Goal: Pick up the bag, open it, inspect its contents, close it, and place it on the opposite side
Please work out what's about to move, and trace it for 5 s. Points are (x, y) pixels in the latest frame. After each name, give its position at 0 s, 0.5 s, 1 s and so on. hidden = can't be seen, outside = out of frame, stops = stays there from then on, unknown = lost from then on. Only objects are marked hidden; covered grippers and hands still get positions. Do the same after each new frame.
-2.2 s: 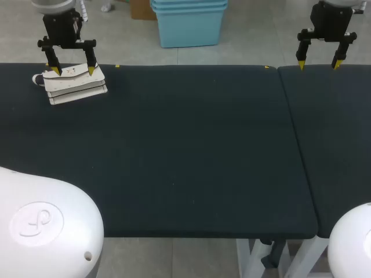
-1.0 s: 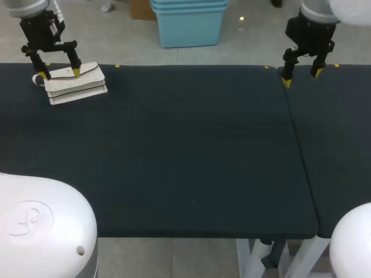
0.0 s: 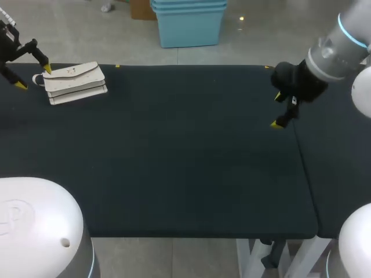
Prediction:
white handbag: (74, 83) (74, 83) (74, 83) (74, 83) (74, 83) (74, 83) (74, 83) (76, 85) (83, 90) (97, 98) (107, 105)
robot's left gripper: (35, 77) (40, 75) (37, 76) (38, 75) (34, 79) (36, 81) (41, 82) (48, 83) (54, 88) (71, 93) (79, 100)
robot's right gripper: (279, 110) (278, 114) (267, 121) (262, 118) stops

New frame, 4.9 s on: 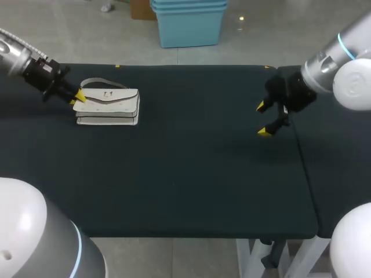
white handbag: (107, 105) (107, 105) (107, 105) (111, 107) (123, 111) (136, 116) (156, 121) (181, 125) (199, 129) (207, 129) (207, 129)
robot's left gripper: (80, 100) (74, 101) (77, 100) (81, 103) (104, 106) (107, 108) (128, 111) (152, 116) (169, 122) (178, 122) (162, 114)

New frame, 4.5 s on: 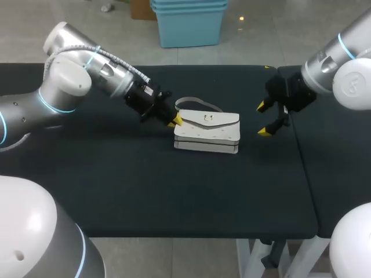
robot's left gripper: (178, 122) (162, 114) (146, 91) (142, 86) (157, 83) (163, 90) (167, 96) (171, 104) (177, 105) (177, 108) (185, 112)
robot's right gripper: (262, 120) (262, 115) (249, 115) (243, 120) (234, 125) (227, 133) (230, 136) (230, 135) (229, 136) stops

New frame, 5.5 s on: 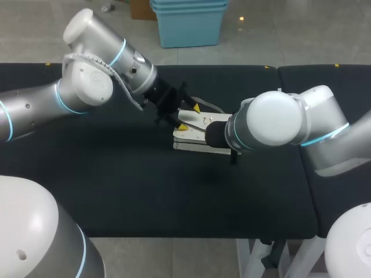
white handbag: (206, 130) (207, 129) (208, 127) (206, 125) (206, 126) (206, 126) (206, 125) (207, 122) (208, 118) (209, 115) (210, 110)
robot's left gripper: (191, 118) (195, 117) (196, 109) (195, 95) (197, 102) (200, 102) (203, 99) (203, 99) (202, 95) (203, 92) (206, 82)
robot's right gripper: (228, 139) (228, 139) (228, 138) (227, 138) (228, 138) (228, 138) (228, 139) (226, 139) (229, 137) (231, 126) (228, 110)

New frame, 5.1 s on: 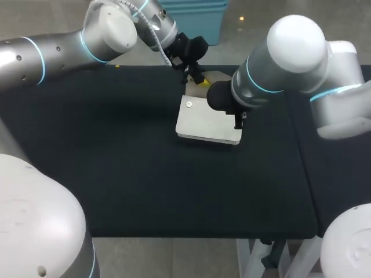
robot's right gripper: (228, 108) (229, 96) (228, 95) (224, 99) (225, 106) (227, 106) (225, 109) (226, 116) (226, 116) (226, 115) (225, 108)

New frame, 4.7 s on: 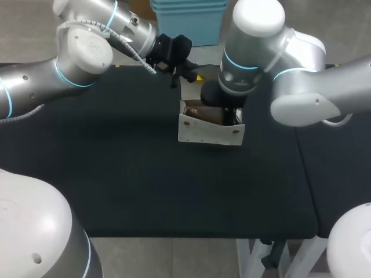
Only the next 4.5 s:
white handbag: (212, 108) (211, 111) (211, 114) (209, 118) (208, 119) (208, 121) (207, 123) (207, 125) (206, 127) (206, 129)
robot's left gripper: (201, 76) (201, 77) (202, 84) (200, 91) (202, 94) (201, 96) (203, 99) (203, 101) (202, 103) (202, 107)
robot's right gripper: (225, 114) (225, 102) (229, 102) (228, 119) (226, 131) (225, 137) (223, 141) (223, 137) stops

